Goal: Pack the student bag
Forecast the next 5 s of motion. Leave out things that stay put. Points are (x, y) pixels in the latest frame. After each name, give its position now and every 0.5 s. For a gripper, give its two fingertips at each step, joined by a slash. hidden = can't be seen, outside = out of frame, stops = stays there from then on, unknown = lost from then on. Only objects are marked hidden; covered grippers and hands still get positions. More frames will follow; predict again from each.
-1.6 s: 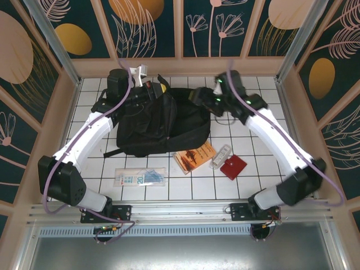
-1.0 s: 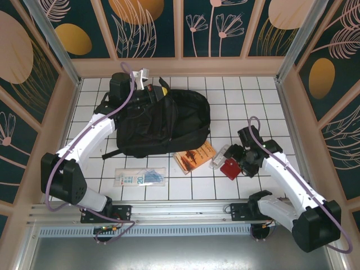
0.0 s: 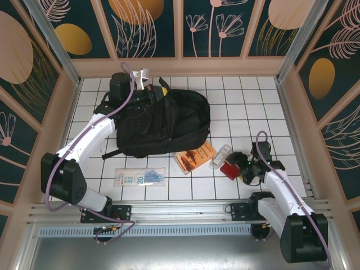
black backpack: (162, 123) (162, 123) (162, 123) (162, 122) (161, 122) (160, 121) (159, 121) (159, 122) (154, 122) (147, 121) (146, 121)
red wallet: (233, 167) (233, 160) (232, 153) (227, 144) (203, 122) (182, 108) (173, 121) (167, 129) (163, 131) hidden hidden
small clear plastic case: (220, 157) (218, 153) (216, 148) (214, 145) stops
robot's left gripper: (165, 91)/(165, 91) (165, 91)/(165, 91) (165, 92)/(165, 92) (165, 92)/(165, 92) (164, 89)/(165, 89) (164, 87)/(164, 87) (164, 86)/(164, 86) (163, 86)/(163, 86) (154, 89)/(154, 89) (148, 88)/(149, 88) (148, 89)/(149, 89)
robot's right gripper: (228, 161)/(238, 174) (221, 148)/(228, 157) (224, 154)/(227, 159) (232, 147)/(234, 149) (213, 106)/(215, 107) (181, 111)/(183, 111) (163, 107)/(168, 110) (165, 104)/(174, 107) (211, 106)/(220, 111) (208, 140)/(221, 145) (208, 143)/(220, 149)

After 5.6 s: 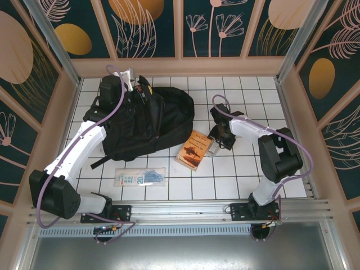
black backpack: (146, 121) (146, 121) (148, 122) (149, 123) (151, 124) (155, 123) (157, 123) (160, 125) (161, 126) (161, 126) (157, 126)
red wallet: hidden hidden hidden hidden (160, 133) (164, 131) (165, 131) (168, 135) hidden hidden hidden
small clear plastic case: (216, 145) (216, 145) (213, 132) (211, 119) (209, 109) hidden hidden hidden hidden hidden hidden
robot's left gripper: (149, 89)/(149, 89) (150, 90)/(150, 90) (151, 90)/(151, 90) (155, 91)/(155, 91) (160, 91)/(160, 91) (164, 89)/(164, 89) (163, 86)/(163, 86) (160, 93)/(160, 93) (156, 98)/(156, 97) (158, 104)/(158, 104) (159, 105)/(159, 105)
robot's right gripper: (214, 139)/(225, 146) (215, 139)/(225, 146) (217, 140)/(225, 145) (227, 126)/(233, 132) (201, 97)/(209, 102) (164, 105)/(174, 108) (158, 105)/(171, 110) (198, 108)/(210, 114) (208, 152)/(218, 159) (204, 153)/(211, 162) (197, 149)/(204, 158)

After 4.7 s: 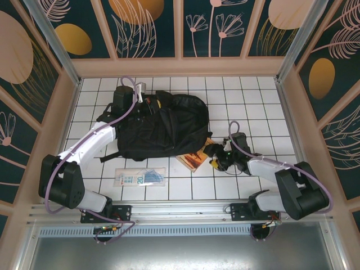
black backpack: (161, 126) (154, 125) (150, 125) (143, 124) (137, 122) (132, 122) (129, 126) (119, 125) (118, 122) (118, 120) (121, 120)
orange paperback book: (197, 152) (190, 147) (187, 145) (187, 145) (187, 145) (186, 145) (181, 145) (170, 148) (166, 146) (163, 145) (167, 147)
robot's left gripper: (158, 104)/(158, 104) (159, 106)/(159, 106) (159, 107)/(160, 107) (149, 101)/(149, 101) (130, 97)/(130, 97) (142, 102)/(142, 102) (158, 112)/(158, 112) stops
robot's right gripper: (203, 152)/(210, 162) (194, 144)/(199, 152) (188, 134)/(192, 141) (193, 140)/(202, 146) (201, 144)/(210, 150) (198, 145)/(208, 152) (186, 135)/(194, 143) (177, 137)/(184, 146) (170, 130)/(177, 138) (164, 130)/(172, 137) (167, 139)/(173, 143)

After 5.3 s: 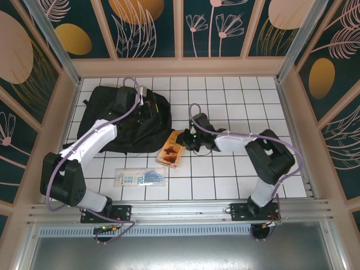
black backpack: (124, 121) (145, 123) (153, 121) (158, 120) (161, 119) (165, 118) (162, 114) (159, 112) stops
red wallet: hidden (153, 136) (161, 133) (166, 131) (168, 129) (172, 129) hidden hidden hidden hidden hidden
orange paperback book: (172, 148) (206, 122) (195, 115) hidden hidden (172, 114) hidden hidden hidden hidden hidden
robot's left gripper: (156, 109)/(156, 109) (159, 96)/(159, 96) (165, 93)/(165, 93) (169, 89)/(169, 89) (172, 85)/(172, 85) (171, 85)/(171, 85) (164, 78)/(164, 78) (157, 83)/(157, 83) stops
robot's right gripper: (177, 142)/(180, 144) (210, 116)/(213, 118) (204, 103)/(207, 105) (181, 104)/(184, 106) (164, 103)/(170, 108) (174, 94)/(187, 103) (180, 123)/(191, 124) (166, 167)/(176, 167) (161, 171)/(171, 173) (156, 171)/(163, 172) (142, 173)/(155, 161)

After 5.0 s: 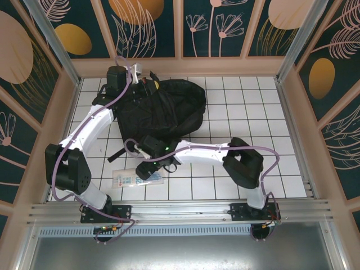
clear ruler set pouch: (138, 177) (138, 177) (138, 177) (142, 173) (158, 171) (172, 164) (183, 134) (194, 103) (178, 109) (163, 114) (163, 115)
robot's right gripper: (142, 173)/(154, 161) (140, 185)/(148, 167) (141, 186)/(145, 174) (144, 175)/(144, 174) (160, 175)/(161, 175) (173, 167)/(174, 166) (205, 131)/(205, 131) (195, 100)/(196, 101) (176, 101)/(177, 101) (161, 120)/(162, 120) (165, 108)/(177, 112)

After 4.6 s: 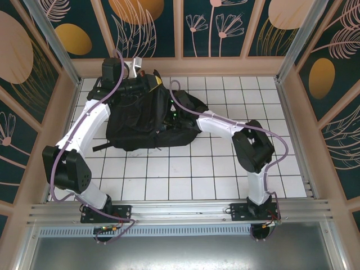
black backpack: (154, 118) (153, 118) (158, 125) (164, 126) stops
clear ruler set pouch: (160, 115) (164, 115) (166, 127) (172, 137) hidden hidden hidden hidden hidden hidden hidden
robot's left gripper: (159, 81)/(159, 81) (159, 84)/(159, 84) (179, 104)/(179, 104) (196, 123)/(197, 123) (161, 108)/(172, 106) (144, 154)/(155, 150) (149, 153)/(159, 149) (154, 153)/(160, 150) (158, 157)/(163, 155) (159, 158)/(165, 156) (160, 159)/(166, 157)
robot's right gripper: (159, 120)/(161, 121) (170, 104)/(182, 108) (195, 111)/(206, 114) (202, 120)/(213, 122) (190, 130)/(202, 131) (187, 134)/(198, 134) (192, 138)/(203, 138) (192, 140)/(203, 141) (190, 142)/(200, 143) (176, 159)/(184, 160) (168, 157)/(175, 161)

